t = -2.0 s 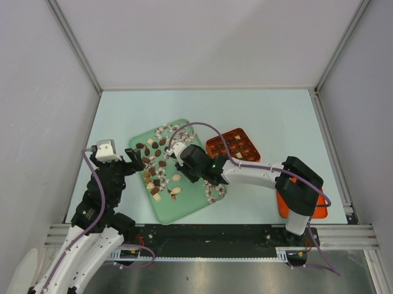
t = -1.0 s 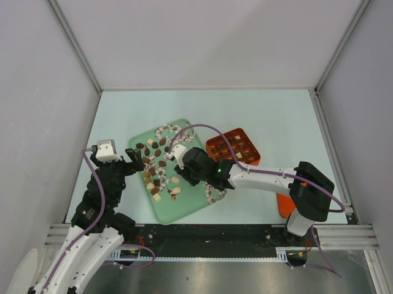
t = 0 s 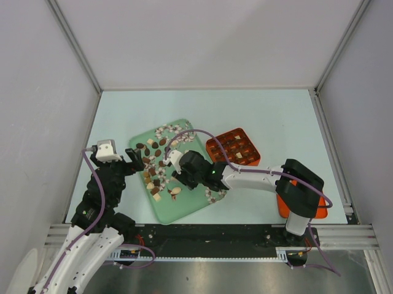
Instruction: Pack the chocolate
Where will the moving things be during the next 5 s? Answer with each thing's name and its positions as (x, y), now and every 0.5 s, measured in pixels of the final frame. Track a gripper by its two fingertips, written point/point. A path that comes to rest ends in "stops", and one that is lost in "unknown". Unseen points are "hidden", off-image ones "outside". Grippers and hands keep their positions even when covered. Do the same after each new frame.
oval white chocolate: (175, 179) (176, 168) (195, 159) (217, 152) stops
metal tweezers: (182, 180) (185, 170) (203, 163) (225, 158) (225, 158) (223, 158) (212, 167) (197, 181) (187, 190) (185, 192) (183, 192)
robot's right gripper: (183, 182)/(186, 177) (186, 175)/(187, 172) (214, 153)/(217, 151) (226, 157)/(229, 155) (222, 158)/(227, 154) (223, 156)/(227, 153) (211, 164)/(215, 160) (197, 190)/(198, 186) (189, 192)/(190, 186) (187, 192)/(187, 185) (185, 191)/(185, 186)

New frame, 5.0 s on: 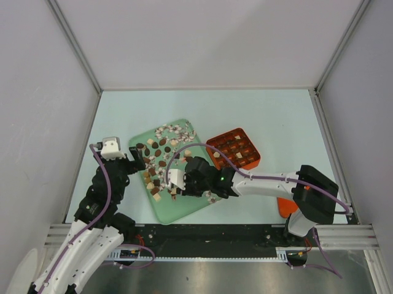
metal tweezers: (183, 192) (186, 190) (198, 178) (193, 173) (191, 173) (190, 173) (189, 175) (188, 175) (188, 175) (188, 180) (186, 187)
robot's left gripper: (118, 153)/(140, 150) (121, 153)/(143, 151) (159, 166)/(172, 161) (178, 171)/(182, 160) (184, 168)/(184, 162) (181, 164)/(180, 162) (181, 166)/(181, 165) (182, 167)/(182, 165) (164, 160)/(169, 153) (132, 152)/(150, 149) (118, 153)/(138, 149)
robot's right gripper: (185, 191)/(185, 186) (188, 191)/(189, 187) (194, 175)/(196, 171) (190, 172)/(193, 168) (185, 172)/(188, 168) (185, 174)/(188, 171) (183, 177)/(189, 170) (185, 176)/(187, 173) (191, 177)/(193, 173) (193, 183)/(194, 178) (186, 187)/(187, 181)

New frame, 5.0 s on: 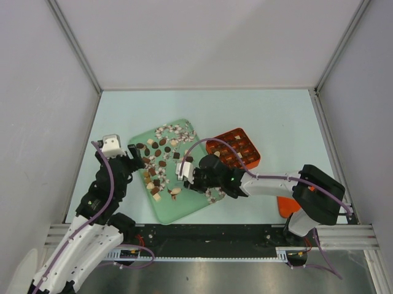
metal tweezers: (186, 187) (185, 190) (185, 191) (184, 192) (188, 183) (200, 162) (203, 169) (193, 178) (187, 176) stops
robot's left gripper: (118, 153)/(138, 149) (119, 152)/(139, 148) (120, 152)/(139, 149) (120, 152)/(140, 149) (120, 152)/(139, 149) (118, 152)/(138, 148) (120, 152)/(139, 149) (133, 154)/(152, 152) (165, 168)/(177, 163) (178, 168)/(183, 164) (182, 164)/(182, 164)
robot's right gripper: (186, 187)/(187, 181) (187, 192)/(188, 186) (189, 194)/(189, 187) (187, 195)/(187, 188) (190, 191)/(190, 188) (205, 166)/(206, 164) (209, 175)/(211, 172) (200, 185)/(201, 182) (188, 177)/(190, 175) stops

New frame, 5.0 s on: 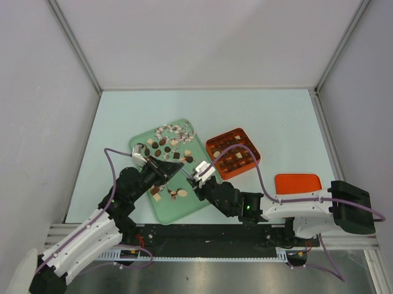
metal tweezers: (189, 176) (189, 177) (189, 177) (189, 177) (189, 178) (189, 178) (192, 182) (196, 190) (192, 193) (189, 195) (186, 197)
robot's left gripper: (182, 164)/(182, 164) (183, 165)/(183, 165) (183, 166)/(183, 166) (182, 166)/(182, 166) (181, 166)/(181, 166) (181, 166)/(181, 166) (178, 168)/(180, 165) (147, 146)/(159, 143) (129, 149)/(145, 147) (125, 149)/(141, 146) (125, 149)/(141, 146)
robot's right gripper: (188, 178)/(190, 176) (189, 179)/(191, 176) (187, 180)/(192, 175) (186, 181)/(191, 176) (184, 182)/(191, 175) (184, 179)/(190, 172) (186, 180)/(188, 177) (198, 191)/(199, 187) (198, 194)/(199, 189) (195, 196)/(196, 190) (193, 200)/(194, 193)

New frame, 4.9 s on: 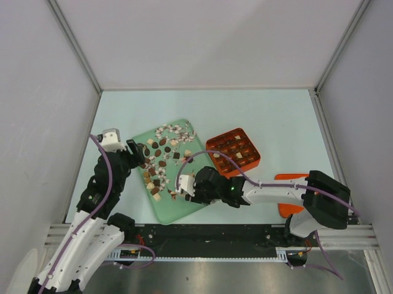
metal tweezers: (186, 197) hidden hidden hidden hidden hidden hidden (184, 176) (186, 174) (187, 174) (189, 175)
robot's left gripper: (125, 149)/(141, 146) (125, 149)/(141, 146) (125, 149)/(141, 146) (125, 150)/(141, 146) (125, 150)/(141, 146) (125, 150)/(141, 147) (125, 150)/(141, 147) (151, 164)/(165, 161) (171, 169)/(181, 166) (179, 170)/(184, 167) (182, 168)/(182, 168)
robot's right gripper: (193, 198)/(194, 192) (194, 200)/(195, 194) (194, 196)/(195, 189) (195, 200)/(195, 193) (196, 197)/(196, 191) (196, 192)/(196, 191) (197, 191)/(197, 191) (194, 178)/(194, 178) (190, 177)/(190, 177) (189, 177)/(189, 177) (189, 179)/(190, 177)

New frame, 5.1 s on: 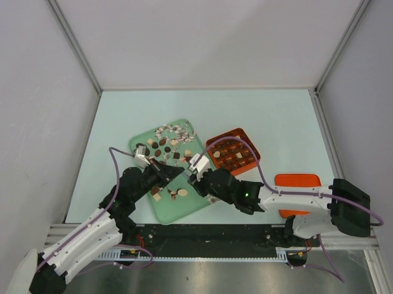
metal tweezers: (189, 176) (192, 175) (193, 173) (193, 173) (193, 178) (192, 185) (191, 193) (189, 197) (186, 200) hidden hidden
robot's left gripper: (182, 168)/(182, 168) (182, 167)/(182, 167) (182, 164)/(182, 164) (183, 164)/(183, 164) (173, 164)/(178, 158) (134, 147)/(152, 145) (125, 153)/(144, 151) stops
robot's right gripper: (189, 180)/(192, 177) (190, 182)/(200, 170) (191, 180)/(201, 168) (193, 175)/(195, 172) (195, 184)/(197, 180) (200, 193)/(201, 190) (199, 194)/(199, 191) (196, 193)/(197, 189) (194, 198)/(195, 193) (193, 199)/(194, 194) (196, 196)/(196, 191)

